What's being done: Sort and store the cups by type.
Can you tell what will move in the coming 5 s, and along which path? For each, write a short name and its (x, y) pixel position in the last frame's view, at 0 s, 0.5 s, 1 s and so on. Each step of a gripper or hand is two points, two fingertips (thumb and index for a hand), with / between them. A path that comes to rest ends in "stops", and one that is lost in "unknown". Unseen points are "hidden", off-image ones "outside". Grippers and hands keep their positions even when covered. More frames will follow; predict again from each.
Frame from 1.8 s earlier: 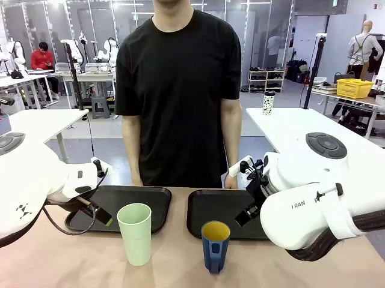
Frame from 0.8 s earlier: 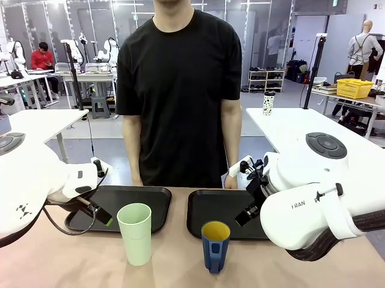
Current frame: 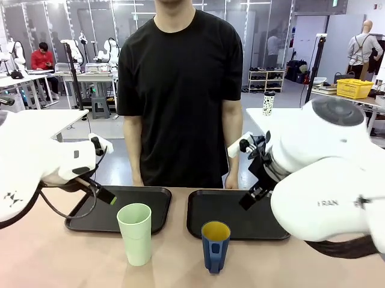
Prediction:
hand on the left: (143, 190)/(139, 199) (143, 190)/(139, 199) (143, 190)/(139, 199) (143, 190)/(139, 199) (143, 190)/(139, 199) (143, 190)/(139, 198) (142, 158)/(137, 159) (147, 147)/(136, 158) (153, 155)/(137, 175) (156, 157)/(141, 176) (160, 158)/(144, 176)
hand on the right: (227, 190)/(231, 199) (226, 190)/(230, 199) (225, 190)/(229, 198) (223, 189)/(228, 198) (224, 189)/(228, 198) (224, 190)/(229, 198) (221, 189)/(225, 195) (215, 183)/(218, 188) (216, 184)/(219, 188) (220, 188)/(224, 193) (223, 189)/(227, 196)
robot's left gripper: (113, 203)/(93, 190) (117, 185)/(96, 168) (117, 184)/(96, 167) (109, 184)/(87, 169) (74, 188)/(51, 181) (80, 186)/(58, 182) (80, 186)/(58, 183) (80, 186)/(58, 183) (80, 186)/(58, 183) (81, 187)/(59, 183) (68, 209)/(58, 193)
robot's right gripper: (265, 189)/(244, 207) (269, 170)/(246, 191) (268, 170)/(245, 191) (274, 174)/(251, 193) (294, 186)/(270, 194) (289, 189)/(266, 192) stops

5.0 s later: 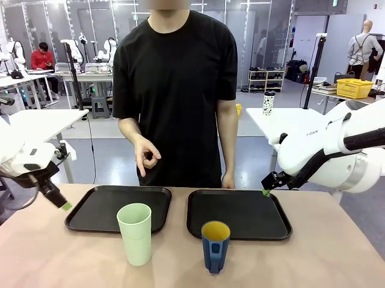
robot's left gripper: (68, 209)/(58, 193) (56, 240)/(68, 215) (56, 243)/(69, 218) (56, 242)/(69, 218) (75, 240)/(87, 215) (91, 252)/(104, 225) (98, 244)/(109, 218) (96, 243)/(107, 220) (97, 244)/(107, 221) (100, 245)/(111, 222) (110, 245)/(119, 224)

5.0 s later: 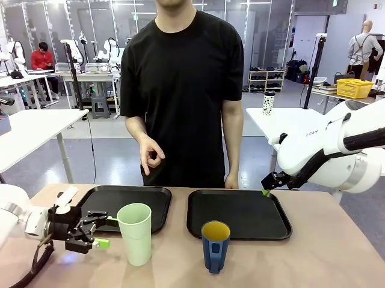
light green cup: (136, 233) (136, 233) (137, 233) (139, 233) (140, 233) (141, 233) (139, 229) (129, 219) (122, 213) stops
hand on the left: (164, 158)/(147, 175) (163, 157)/(147, 174) (163, 157)/(147, 173) (162, 157)/(146, 173) (162, 157)/(146, 173) (161, 157)/(145, 173) (158, 163)/(144, 178) (149, 178)/(142, 190) (144, 188)/(140, 197) stops
hand on the right: (226, 190)/(230, 198) (226, 190)/(230, 198) (226, 190)/(230, 198) (226, 190)/(230, 198) (226, 190)/(230, 198) (225, 190)/(229, 198) (224, 191)/(228, 198) (221, 191)/(226, 200) (219, 192)/(225, 200) (219, 190)/(224, 198) (215, 184)/(221, 192)
robot's left gripper: (110, 245)/(119, 224) (120, 244)/(129, 224) (126, 248)/(135, 228) (134, 249)/(144, 229) (140, 250)/(151, 230) (145, 248)/(154, 230) (146, 250)/(156, 231) (138, 239)/(149, 220) (122, 229)/(134, 210) stops

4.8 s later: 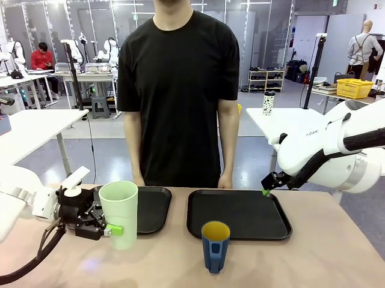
light green cup: (120, 214) (120, 214) (120, 214) (120, 214) (120, 214) (120, 214) (122, 211) (148, 194) (170, 187) (189, 184) (198, 183)
hand on the left: (144, 188)/(140, 197) (143, 188)/(139, 197) (141, 188)/(137, 197) (139, 187)/(135, 196) (134, 185)/(132, 194) (135, 185)/(133, 195) (141, 186)/(138, 195) stops
hand on the right: (218, 190)/(224, 197) (211, 176)/(217, 184) (204, 162)/(210, 170) (198, 152)/(205, 161) (196, 153)/(208, 171) (195, 154)/(207, 173) (197, 157)/(208, 177) stops
robot's left gripper: (124, 231)/(136, 212) (124, 231)/(136, 212) (124, 231)/(136, 212) (124, 231)/(136, 212) (124, 231)/(136, 212) (124, 231)/(136, 212) (124, 230)/(136, 211) (154, 208)/(161, 191) (187, 197)/(190, 183) (202, 194)/(203, 180) (203, 195)/(204, 181)

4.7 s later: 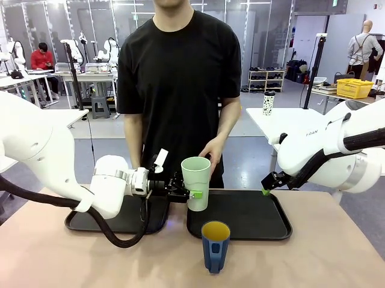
light green cup: (197, 182) (199, 183) (201, 185) (204, 190) (207, 194) stops
hand on the right: (199, 158)/(208, 180) (199, 157)/(209, 179) (199, 158)/(209, 178) (200, 158)/(210, 177) (201, 159)/(211, 176) (205, 165)/(214, 180) (212, 175)/(220, 187) (219, 185)/(225, 194) (222, 189)/(228, 197) stops
robot's left gripper: (203, 195)/(205, 181) (203, 195)/(204, 181) (209, 196)/(210, 182) (214, 203)/(215, 189) (215, 207)/(216, 194) (214, 209)/(215, 195) (212, 211)/(214, 197) (210, 211)/(211, 196) (205, 210)/(205, 196) (194, 213)/(196, 198) (184, 210)/(186, 195)

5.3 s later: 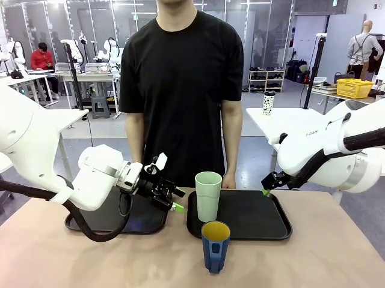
hand on the left: (146, 188)/(142, 197) (146, 188)/(142, 197) (144, 188)/(141, 197) (142, 188)/(138, 197) (136, 188)/(132, 197) (133, 188)/(129, 197) (136, 188)/(133, 197) (140, 188)/(136, 197) (142, 189)/(138, 198) stops
hand on the right: (223, 189)/(228, 197) (222, 189)/(227, 197) (221, 188)/(226, 196) (199, 147)/(207, 160) (194, 146)/(207, 173) (190, 147)/(204, 173) (193, 148)/(205, 175) (196, 149)/(206, 177) (198, 150)/(207, 178) stops
robot's left gripper: (183, 210)/(185, 195) (183, 211)/(186, 196) (155, 210)/(160, 193) (94, 236)/(104, 214) (73, 240)/(82, 219) stops
robot's right gripper: (288, 188)/(265, 192) (288, 188)/(265, 192) (288, 188)/(265, 192) (288, 188)/(265, 192) (288, 188)/(265, 192) (288, 188)/(265, 192) (288, 188)/(265, 192) (289, 189)/(267, 197) (314, 183)/(307, 206) (314, 182)/(320, 208) (313, 185)/(319, 210)

